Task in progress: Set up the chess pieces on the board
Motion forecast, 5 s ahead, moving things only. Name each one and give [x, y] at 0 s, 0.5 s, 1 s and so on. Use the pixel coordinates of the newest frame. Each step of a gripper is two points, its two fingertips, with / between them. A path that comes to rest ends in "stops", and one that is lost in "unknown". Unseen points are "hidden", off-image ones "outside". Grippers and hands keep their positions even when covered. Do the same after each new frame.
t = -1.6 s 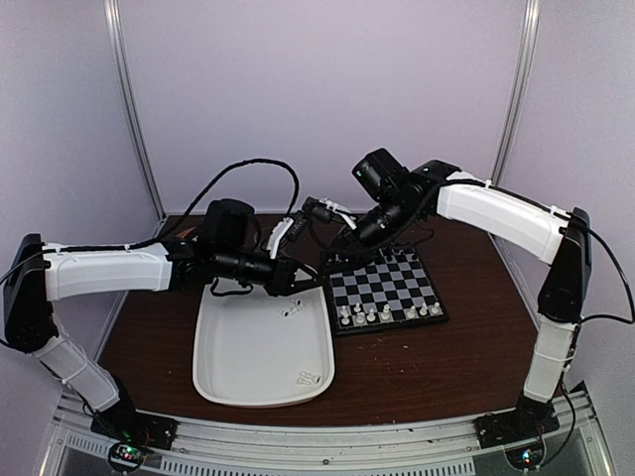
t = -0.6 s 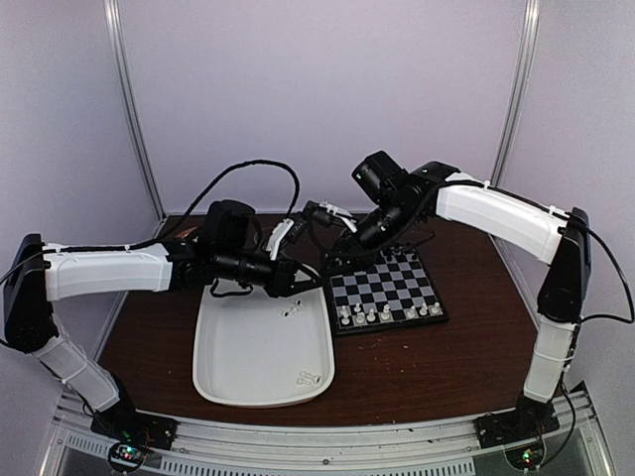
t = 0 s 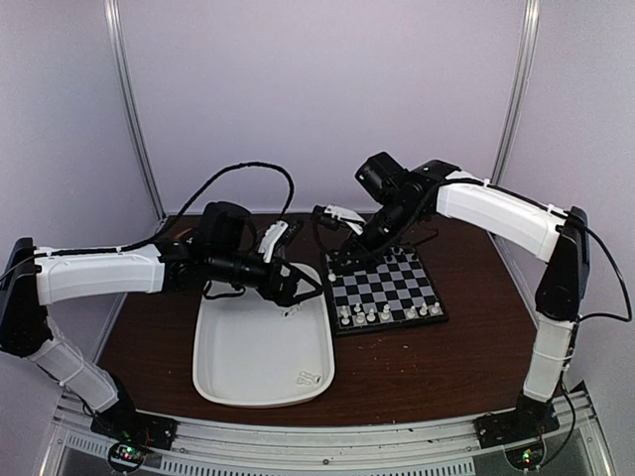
white chess pawn: [332, 277] [353, 288] [369, 297] [371, 305] stops
robot's left gripper: [301, 276]/[322, 290] [287, 275]/[310, 291] [285, 277]/[308, 293] [284, 277]/[308, 294] [284, 278]/[307, 295] [284, 278]/[308, 295] [285, 279]/[308, 296] [279, 279]/[305, 295] [279, 292]/[296, 298] [273, 312]/[290, 310] [277, 309]/[289, 308]
robot's right gripper: [337, 272]/[338, 270] [363, 283]/[364, 281] [370, 295]/[371, 293] [372, 302]/[372, 301] [371, 305]/[372, 304] [371, 304]/[372, 303] [371, 305]/[373, 301] [370, 300]/[376, 291] [399, 252]/[407, 241] [398, 259]/[406, 249] [397, 259]/[404, 249]

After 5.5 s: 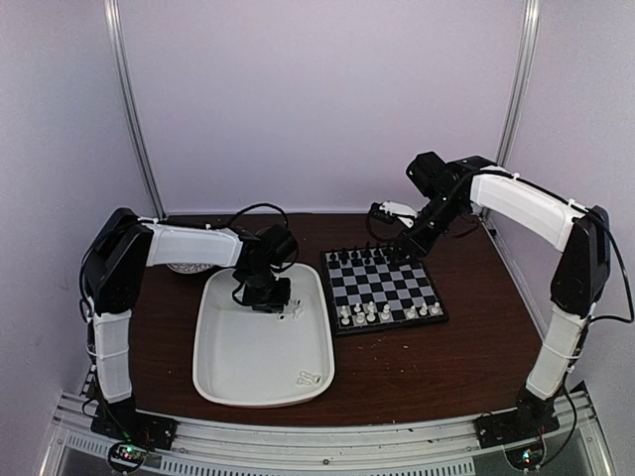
white chess pawn: [283, 315] [281, 320] [280, 322] [280, 322] hidden [297, 302] [316, 298] [323, 292] [323, 290] [324, 290] [342, 286]
robot's left gripper: [271, 313]/[282, 313] [274, 319]/[284, 320] [274, 322]/[287, 323] [277, 325]/[284, 326] [271, 326]/[276, 327] [295, 297]/[299, 299] [313, 299]/[316, 300] [318, 295]/[321, 297] [319, 294]/[322, 295] [318, 293]/[321, 295] [303, 289]/[323, 300]
robot's right gripper: [394, 265]/[401, 255] [393, 265]/[400, 255] [393, 265]/[400, 256] [393, 265]/[400, 256] [389, 264]/[396, 255] [355, 264]/[360, 260] [327, 282]/[330, 281] [321, 285]/[323, 286] [320, 286]/[322, 287] [321, 287]/[322, 288] [334, 289]/[335, 289]

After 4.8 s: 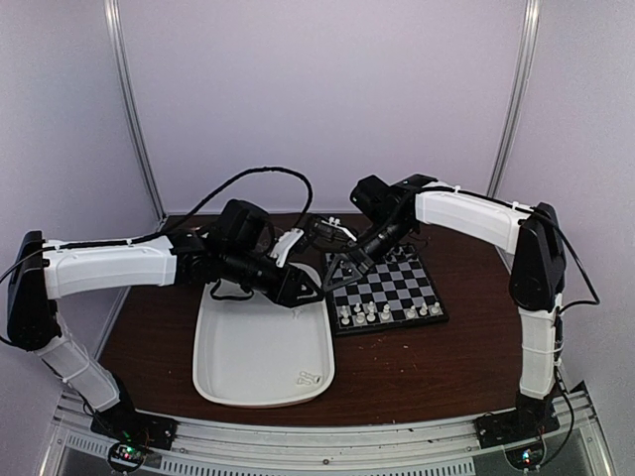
white chess pawn: [325, 291] [377, 278] [384, 285] [383, 297] [383, 303] stops
white chess pawn: [296, 314] [296, 314] [296, 314] hidden hidden hidden hidden hidden [296, 314] [295, 319] [294, 329]
robot's left gripper: [313, 291]/[323, 296] [293, 288]/[314, 301] [292, 289]/[313, 302] [290, 296]/[312, 308] [290, 298]/[313, 310] [290, 298]/[313, 310] [290, 298]/[313, 309] [269, 297]/[295, 308] [278, 296]/[297, 297] [285, 309]/[300, 309] [289, 310]/[301, 313]
robot's right gripper: [324, 290]/[325, 290] [378, 275]/[379, 274] [387, 280]/[388, 279] [384, 293]/[384, 292] [383, 300]/[384, 298] [382, 304]/[384, 302] [381, 305]/[385, 299] [399, 256]/[405, 248] [417, 260]/[423, 252] stops

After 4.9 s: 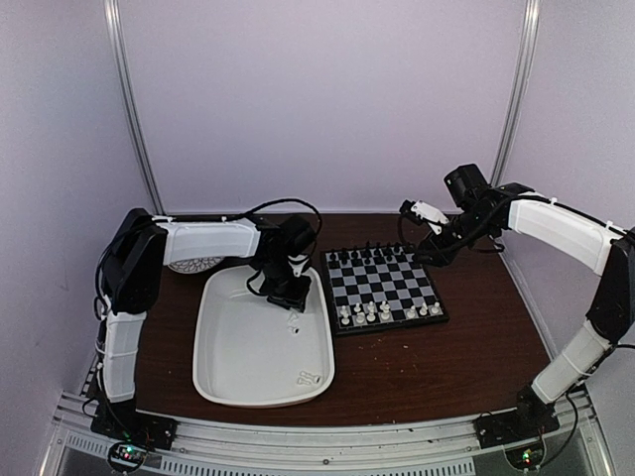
white chess pawn: [293, 318] [276, 331] [275, 331] [275, 331] [280, 333] hidden hidden [285, 316] stops
robot's left gripper: [290, 308]/[303, 311] [286, 311]/[298, 314] [270, 299]/[282, 302] [266, 313]/[276, 321] [266, 321]/[276, 328] [277, 336]/[290, 341] [278, 314]/[291, 319] [283, 300]/[295, 305] [278, 307]/[289, 311] [285, 312]/[297, 316] [282, 316]/[289, 318]

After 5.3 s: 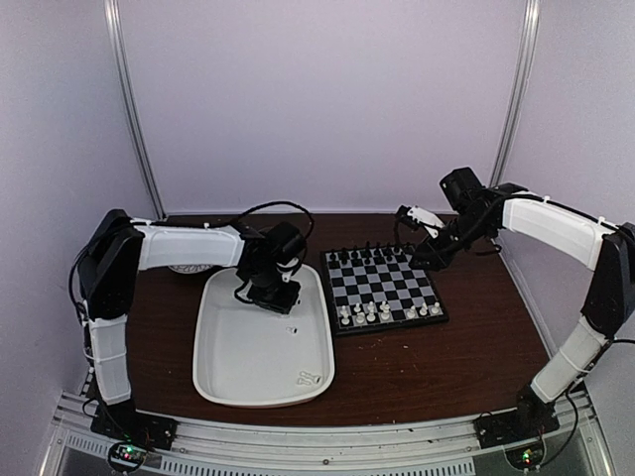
white chess pawn: [285, 314] [304, 241] hidden hidden hidden [327, 250] hidden hidden hidden hidden hidden
robot's left gripper: [282, 309]/[287, 310] [293, 243]/[298, 243] [300, 232]/[304, 229] [298, 227]/[302, 224] [294, 233]/[303, 223] [253, 227]/[275, 214] [227, 235]/[254, 229] [219, 248]/[246, 243] [223, 253]/[249, 248] [227, 257]/[253, 252] [243, 260]/[268, 265]
robot's right gripper: [411, 266]/[417, 259] [361, 237]/[368, 230] [308, 246]/[316, 239] [297, 238]/[302, 234] [300, 237]/[302, 236] [328, 254]/[329, 253] [402, 270]/[402, 268] [421, 276]/[419, 274] [415, 283]/[414, 281] [413, 289]/[412, 288] [402, 269]/[402, 267]

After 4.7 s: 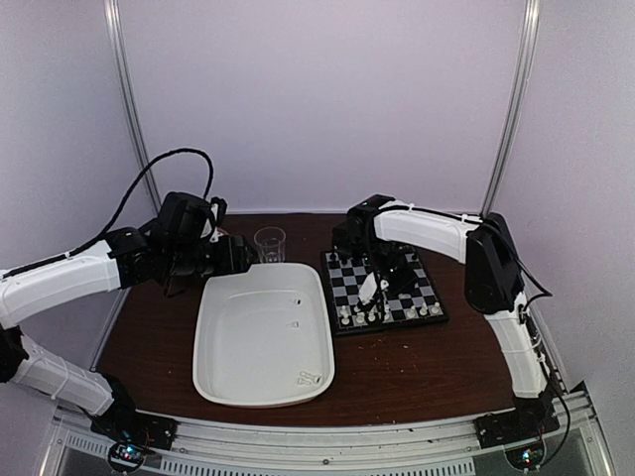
white chess pawn: hidden hidden hidden [354, 280] [354, 280] [354, 280] [354, 280] [355, 263] [355, 243] [355, 237] [352, 235]
robot's left gripper: [230, 259]/[256, 254] [258, 271]/[278, 280] [316, 281]/[327, 279] [342, 279]/[349, 275] [346, 281]/[351, 278] [350, 280]/[353, 278] [352, 282]/[354, 280] [351, 265]/[352, 264] [351, 242]/[352, 240] stops
robot's right gripper: [413, 290]/[412, 288] [393, 267]/[393, 265] [367, 279]/[367, 277] [362, 283]/[362, 281] [360, 282]/[360, 280] [360, 284]/[359, 282] [360, 284]/[359, 282] [372, 253]/[373, 244] [365, 224]/[365, 222] [355, 233]/[353, 231] [356, 241]/[355, 239]

